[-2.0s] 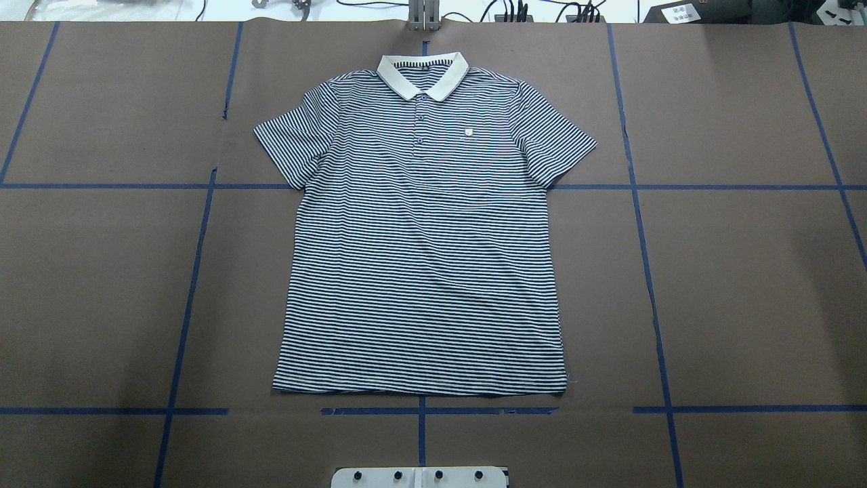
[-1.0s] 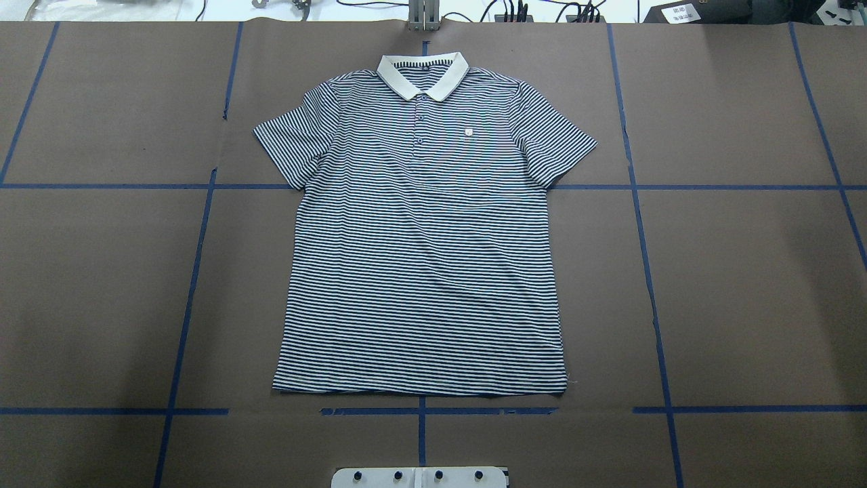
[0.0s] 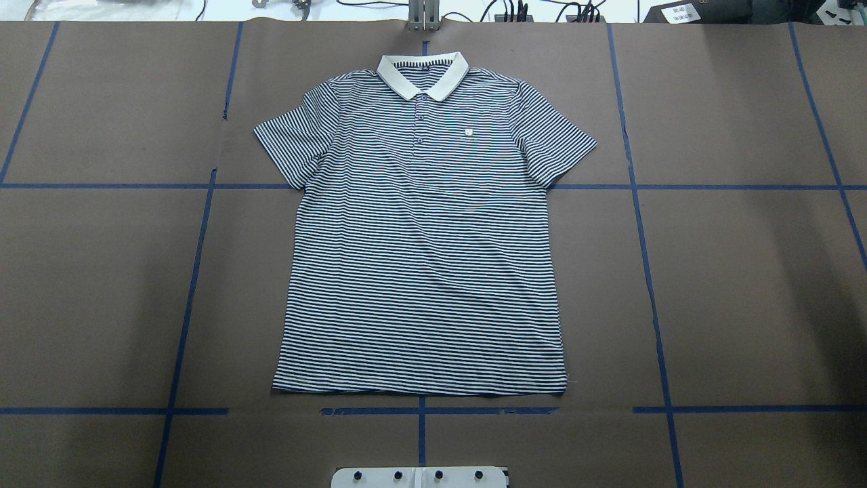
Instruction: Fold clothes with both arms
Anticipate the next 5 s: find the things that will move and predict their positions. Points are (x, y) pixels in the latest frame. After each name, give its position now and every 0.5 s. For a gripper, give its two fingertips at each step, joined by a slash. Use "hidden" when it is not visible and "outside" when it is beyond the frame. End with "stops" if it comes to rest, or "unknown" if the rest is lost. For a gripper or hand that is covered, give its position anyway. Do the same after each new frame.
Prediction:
robot's right gripper: outside (715, 115)/(758, 119) (603, 125)/(633, 130) (583, 138)/(611, 142) (577, 140)/(603, 143) (577, 145)/(602, 147) (580, 145)/(599, 147) (583, 139)/(583, 139) (553, 116)/(553, 116) (495, 113)/(495, 113) (467, 124)/(477, 127)

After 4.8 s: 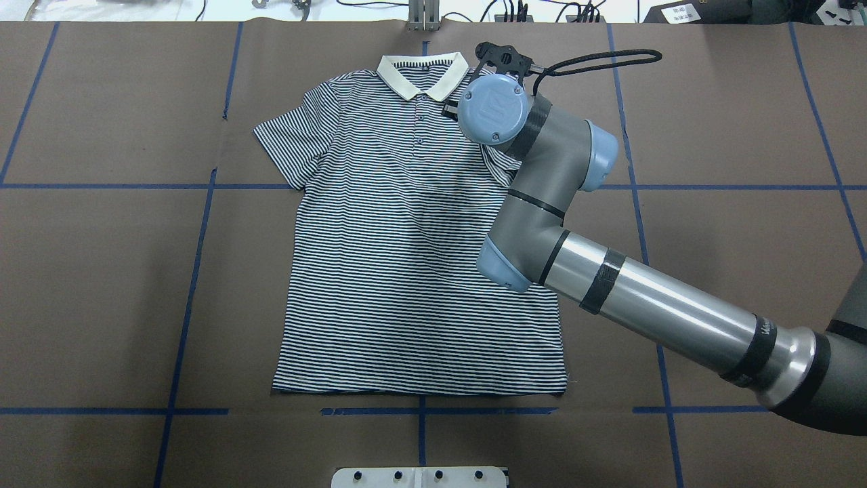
robot's left gripper: outside outside outside (63, 88)/(105, 99) (181, 105)/(218, 108) (226, 117)/(259, 119) (246, 123)/(274, 124) (248, 128)/(274, 128) (251, 128)/(275, 129) (256, 130)/(275, 130) (257, 131)/(276, 132)
robot's right gripper: (476, 123)/(476, 123) (455, 114)/(488, 124) (516, 96)/(564, 103) (673, 94)/(720, 90) (787, 106)/(832, 98) (799, 111)/(843, 103) stops

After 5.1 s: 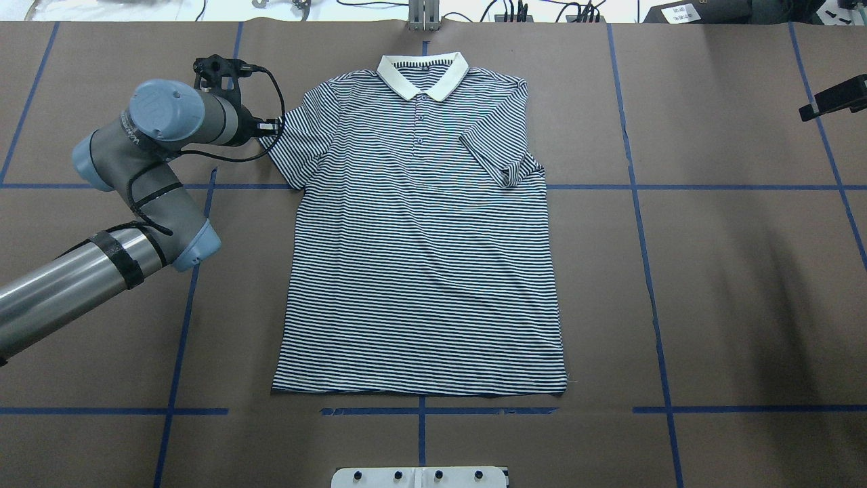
robot's left gripper: (257, 131)/(275, 132) (268, 133)/(268, 133) (279, 126)/(279, 126) (313, 111)/(314, 111) (365, 120)/(365, 120) (371, 124)/(388, 123) (342, 144)/(388, 143) (321, 211)/(372, 213) (306, 301)/(356, 303) (267, 356)/(311, 356) (271, 376)/(303, 376)
robot's right gripper: (802, 116)/(846, 108) (801, 115)/(846, 107) (801, 115)/(846, 107) (801, 115)/(846, 107) (801, 114)/(845, 107) (797, 111)/(842, 103) (728, 124)/(775, 127) (593, 225)/(645, 234) (545, 324)/(596, 335) (551, 338)/(600, 349) (550, 338)/(600, 350)

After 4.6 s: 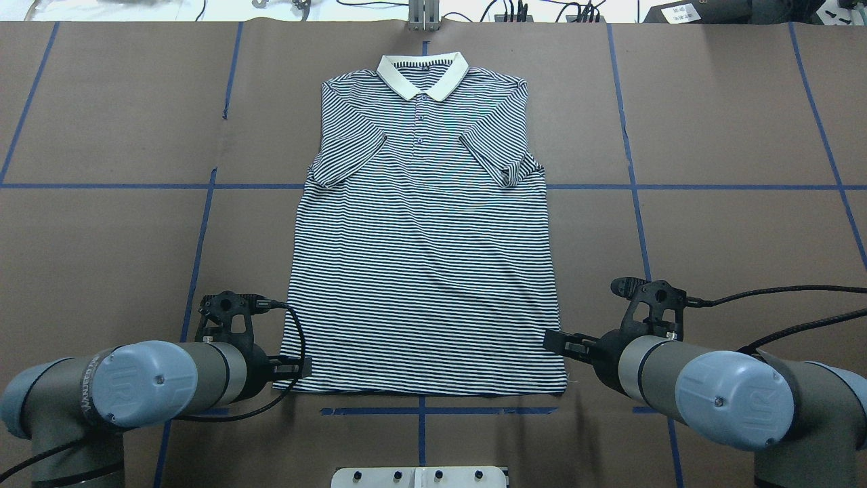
striped polo shirt: (421, 233) (421, 233) (421, 233) (421, 233) (423, 233) (424, 233) (425, 233) (425, 233) (427, 240) (416, 301) (417, 262)
robot's left gripper: (266, 363)/(307, 364) (272, 378)/(302, 377) (284, 378)/(291, 378) (290, 378)/(291, 378) (296, 379)/(296, 379) (303, 380)/(303, 380) (303, 379)/(304, 379) (304, 379)/(305, 379) (299, 383)/(300, 383) (248, 417)/(249, 417) (265, 322)/(266, 322)
robot's right gripper: (551, 338)/(600, 349) (550, 339)/(600, 350) (551, 340)/(600, 351) (552, 349)/(599, 361) (548, 368)/(587, 378) (547, 378)/(580, 386) (548, 384)/(575, 391) (561, 380)/(561, 380) (565, 365)/(566, 365) (602, 377)/(603, 378) (589, 312)/(590, 312)

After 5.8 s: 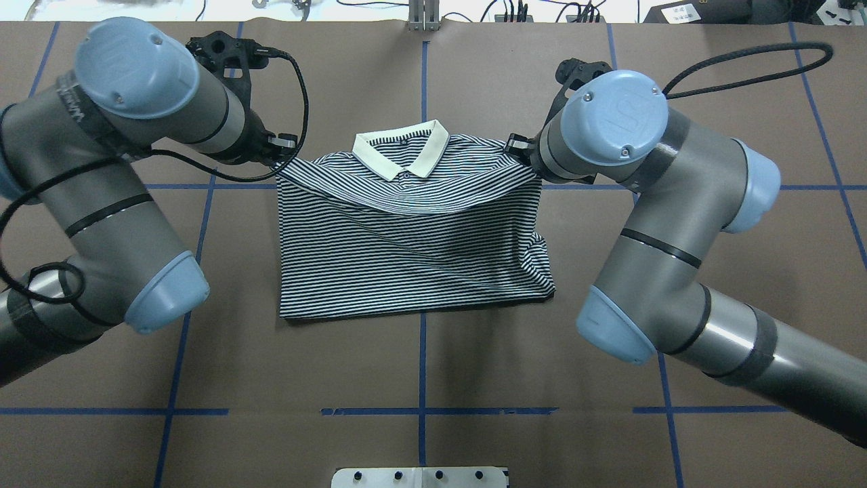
robot's left gripper: (271, 161)/(272, 161) (274, 149)/(275, 149) (274, 151)/(275, 151) (276, 152)/(276, 153) (269, 154)/(283, 155) (252, 162)/(300, 169) (271, 254)/(310, 256) (287, 292)/(313, 291) (283, 295)/(309, 294) (281, 296)/(308, 295) (285, 302)/(310, 301)
robot's right gripper: (538, 170)/(538, 170) (524, 155)/(525, 155) (532, 145)/(533, 145) (530, 139)/(531, 139) (529, 138)/(535, 140) (516, 130)/(552, 137) (530, 138)/(579, 145) stops

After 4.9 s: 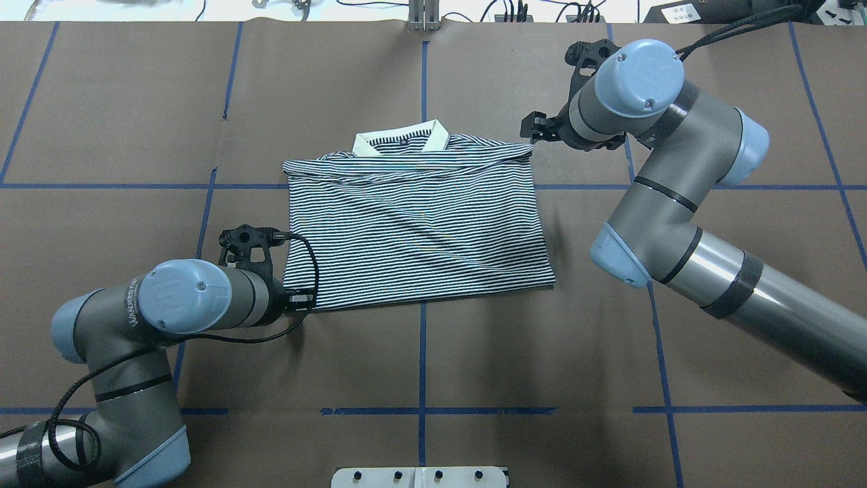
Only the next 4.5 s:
striped polo shirt: (413, 220) (413, 219) (411, 217) (382, 198) (343, 172) stops
robot's left gripper: (284, 301)/(309, 299) (297, 306)/(303, 306) (280, 268)/(282, 268) (225, 172)/(227, 172) (232, 94)/(233, 94) (205, 73)/(229, 80) (187, 66)/(232, 82) stops
robot's right gripper: (533, 139)/(582, 146) (533, 139)/(583, 146) (533, 140)/(583, 147) (533, 140)/(582, 147) (531, 139)/(580, 146) (511, 128)/(558, 141) (440, 116)/(472, 137) (408, 127)/(433, 145) (413, 135)/(432, 150) (427, 142)/(428, 143)

